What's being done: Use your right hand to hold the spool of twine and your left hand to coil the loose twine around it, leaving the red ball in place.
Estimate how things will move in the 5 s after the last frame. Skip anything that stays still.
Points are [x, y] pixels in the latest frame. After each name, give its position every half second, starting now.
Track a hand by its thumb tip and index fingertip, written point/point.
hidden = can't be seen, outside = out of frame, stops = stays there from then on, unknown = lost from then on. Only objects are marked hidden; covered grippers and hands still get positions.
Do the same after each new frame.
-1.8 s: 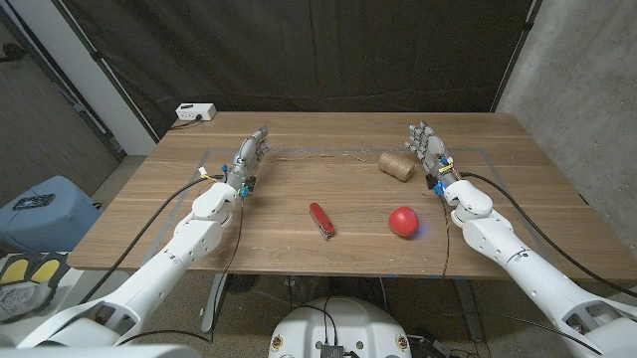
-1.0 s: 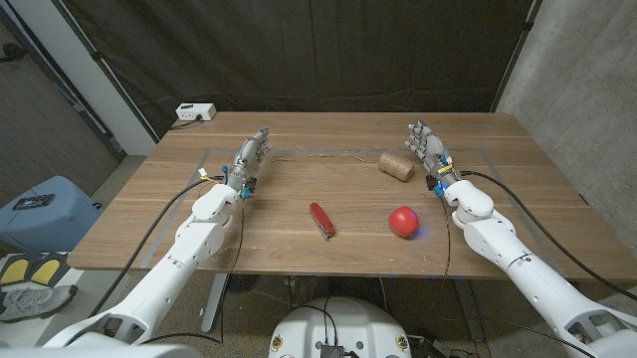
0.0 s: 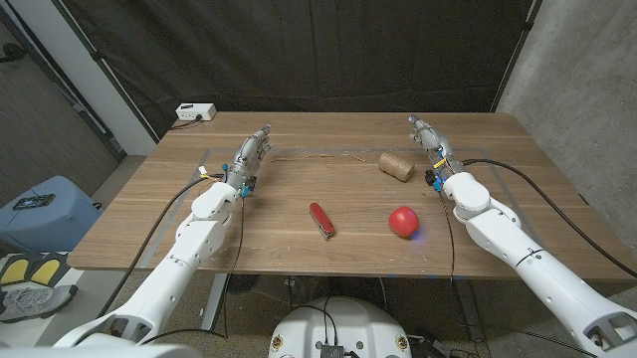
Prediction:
right robot hand: [410, 120]/[412, 115] [404, 121]/[410, 116] [397, 124]/[409, 117] [390, 130]/[408, 118] [383, 133]/[404, 115] [383, 137]/[403, 115] [384, 141]/[403, 117] [385, 143]/[402, 123] [386, 146]/[400, 128] [387, 149]/[401, 133] [387, 153]/[404, 137]

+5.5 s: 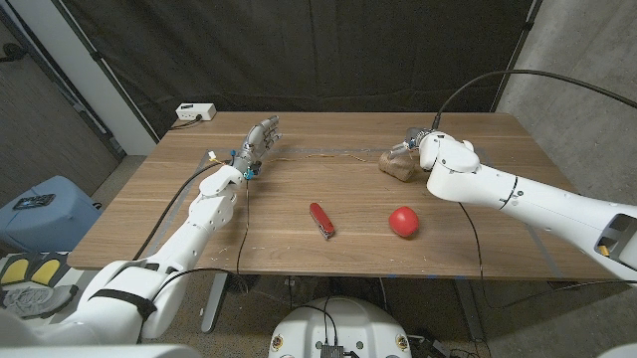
right robot hand: [388, 157]/[406, 141] [387, 160]/[406, 145] [385, 162]/[405, 147] [382, 166]/[402, 150] [381, 168]/[401, 152] [381, 170]/[400, 154] [383, 171]/[401, 155] [387, 172]/[403, 156] [391, 174]/[405, 156] stops

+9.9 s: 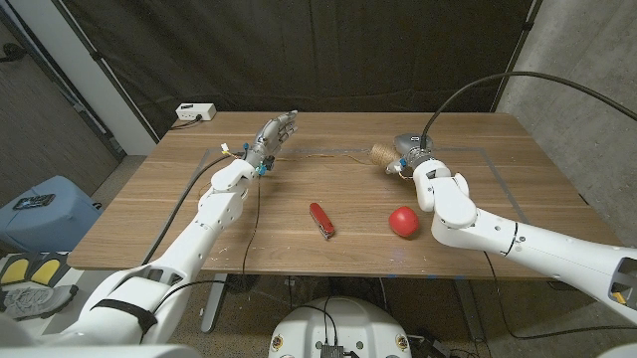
spool of brown twine: [387, 157] [387, 154] [387, 149] [386, 144] [384, 139] [380, 135] [376, 131] [373, 126] stops
left robot hand: [287, 119]/[297, 111] [291, 116]/[302, 108] [294, 114]/[306, 105] [300, 114]/[311, 105] [307, 116]/[317, 106] [313, 117]/[323, 108] [319, 118]/[329, 110] [324, 120]/[334, 112] [328, 125]/[338, 117] [332, 129]/[342, 122] [338, 132]/[348, 124]
right robot hand: [386, 172]/[396, 146] [386, 169]/[395, 143] [386, 163]/[395, 138] [384, 157]/[394, 132] [383, 153]/[392, 127] [380, 149]/[389, 123] [377, 145]/[385, 119] [374, 141]/[382, 114] [373, 138]/[380, 112] stops

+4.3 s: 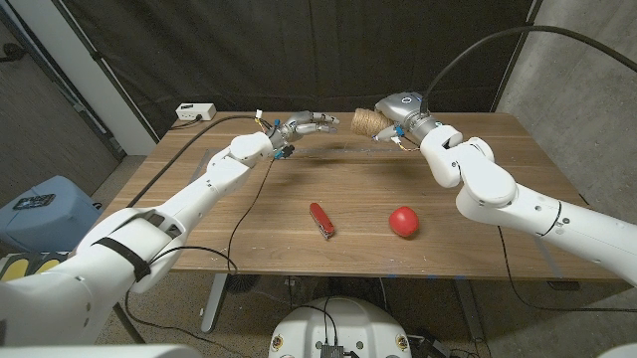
spool of brown twine: [370, 124] [372, 123] [374, 121] [375, 119] [376, 115] [375, 111] [374, 109] [375, 105] [374, 102] [373, 99] [372, 97]
left robot hand: [329, 127]/[339, 121] [335, 131]/[346, 123] [341, 134]/[352, 125] [345, 138]/[355, 129] [347, 142]/[357, 135] [349, 146]/[359, 139] [353, 147]/[363, 141] [357, 148]/[366, 145] [360, 149]/[370, 147] [364, 150]/[374, 148] [368, 152]/[378, 151]
right robot hand: [373, 138]/[378, 111] [375, 137]/[380, 110] [377, 136]/[381, 108] [377, 133]/[383, 106] [378, 130]/[384, 102] [378, 127]/[383, 99] [377, 125]/[382, 97] [377, 122]/[383, 93] [377, 118]/[383, 90] [375, 115]/[382, 87] [374, 114]/[381, 85]

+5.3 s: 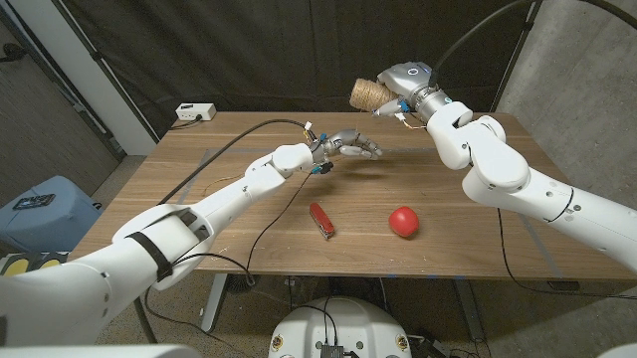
spool of brown twine: [371, 96] [371, 94] [370, 94] [371, 93] [373, 92] [376, 90] [378, 88] [380, 87] [382, 88] [387, 88] [389, 90]
left robot hand: [370, 154]/[380, 153] [373, 157]/[383, 156] [371, 156]/[381, 155] [373, 156]/[383, 156] [376, 157]/[386, 157] [377, 158]/[388, 158] [378, 159]/[389, 158] [379, 158]/[390, 157] [381, 159]/[393, 158] [384, 159]/[396, 158] [385, 160]/[399, 158]
right robot hand: [373, 113]/[380, 84] [373, 111]/[380, 82] [372, 111]/[379, 81] [373, 110]/[380, 80] [374, 109]/[382, 79] [377, 108]/[385, 77] [379, 106]/[387, 75] [381, 105]/[388, 75] [383, 105]/[391, 76] [388, 105]/[396, 76] [389, 107]/[397, 78]

